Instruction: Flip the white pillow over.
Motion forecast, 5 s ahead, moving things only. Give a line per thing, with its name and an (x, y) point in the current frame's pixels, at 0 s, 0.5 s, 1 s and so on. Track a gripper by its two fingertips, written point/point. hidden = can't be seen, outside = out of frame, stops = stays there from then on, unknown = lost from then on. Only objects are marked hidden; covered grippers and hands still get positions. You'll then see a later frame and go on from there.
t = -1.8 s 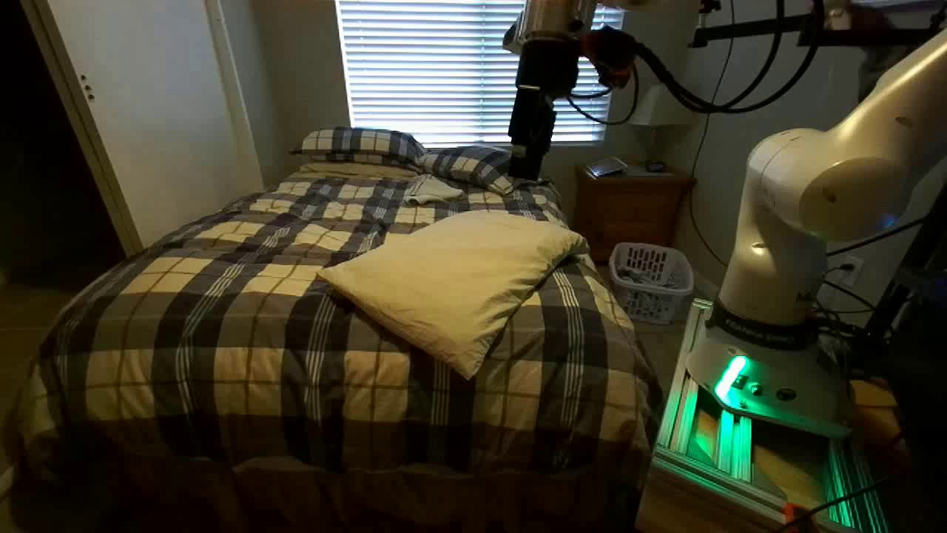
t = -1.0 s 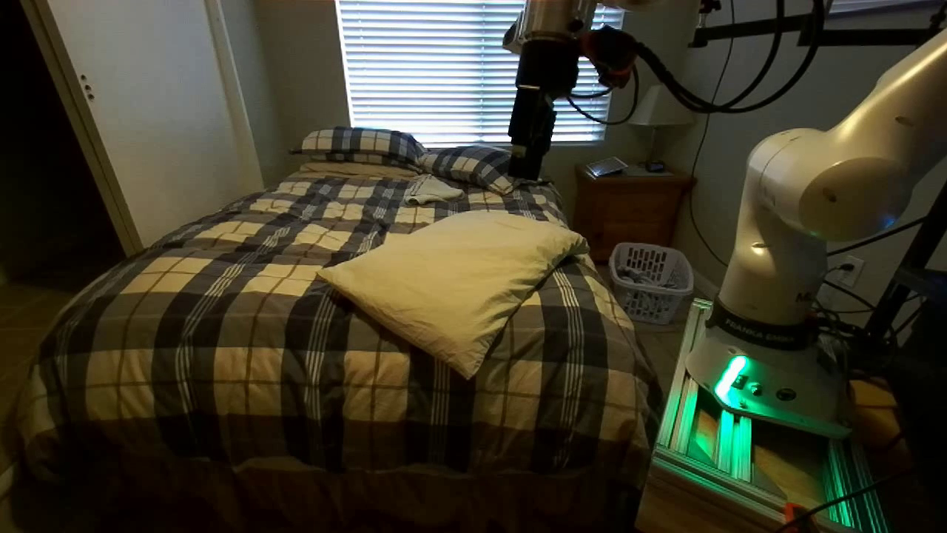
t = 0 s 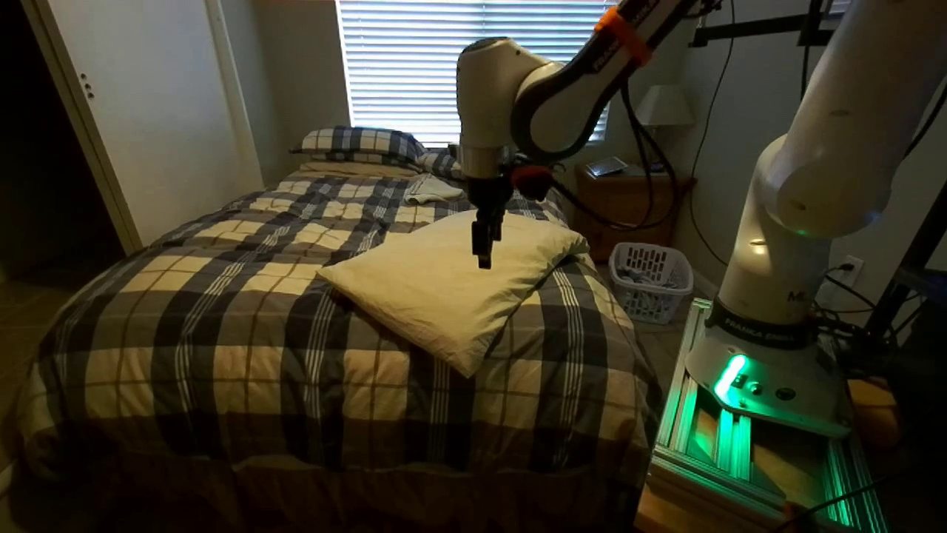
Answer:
white pillow: (457, 277) (457, 277) (457, 277) (457, 277) (457, 277) (457, 277) (457, 278) (457, 278) (457, 275) (456, 266) (449, 253)
gripper: (495, 241)/(485, 267) (470, 262)/(457, 289) (469, 261)/(456, 289) (466, 260)/(453, 290) (454, 283)/(441, 314) (446, 304)/(435, 337) (443, 318)/(433, 349) (441, 325)/(436, 340) (438, 324)/(437, 327) (434, 294)/(433, 297) (418, 248)/(418, 250)

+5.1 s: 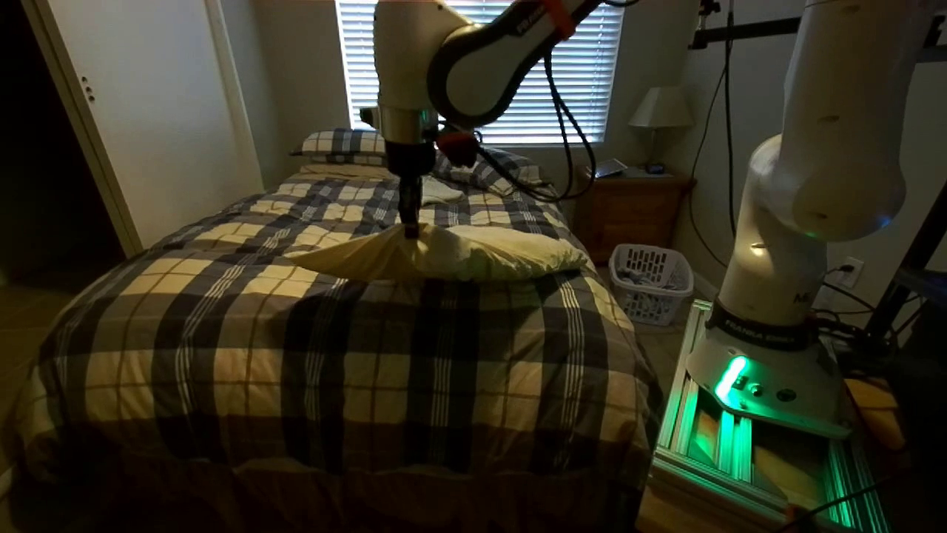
white pillow: (447, 249) (429, 226) (413, 207) (410, 203) (410, 203) (410, 206) (403, 198) (394, 171) (411, 151) (422, 158) (428, 157)
gripper: (412, 232)/(412, 234) (397, 164)/(397, 166) (387, 109)/(388, 111) (389, 106)/(389, 109) (389, 106)/(389, 109) (388, 110)/(388, 113) (374, 113)/(375, 116) (380, 29)/(381, 31) outside (435, 1)/(437, 4) (442, 0)/(444, 4)

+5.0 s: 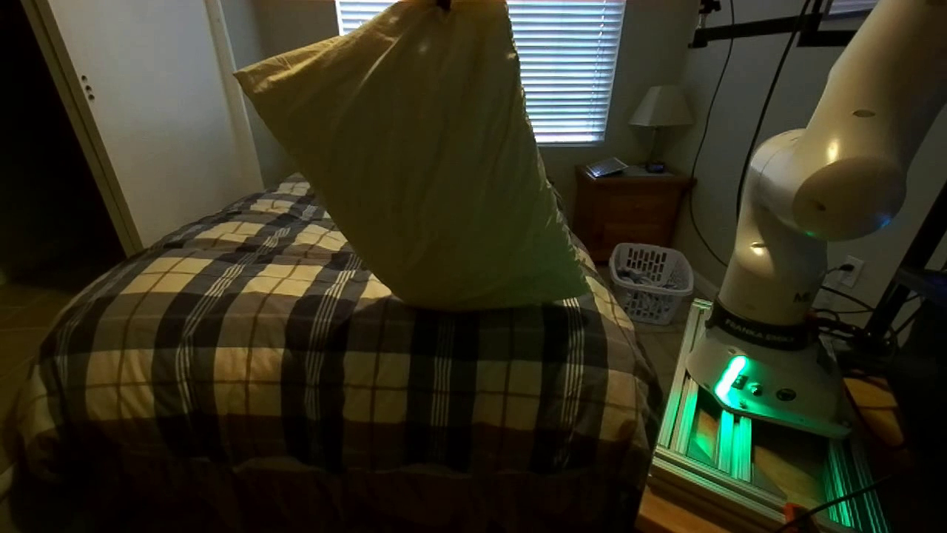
white pillow: (428, 157) (428, 158) (445, 161) (465, 163) (478, 166) (487, 169) (495, 173) (498, 184) (499, 197) (500, 228) (500, 247)
gripper: (442, 0)/(444, 4) (443, 1)/(444, 5) (479, 14)/(481, 18) (506, 16)/(507, 19) (522, 37)/(522, 40) (544, 42)/(544, 45) (544, 44)/(544, 47) (553, 65)/(553, 68) (549, 85)/(549, 88) (562, 78)/(559, 97) (561, 89)/(550, 113)

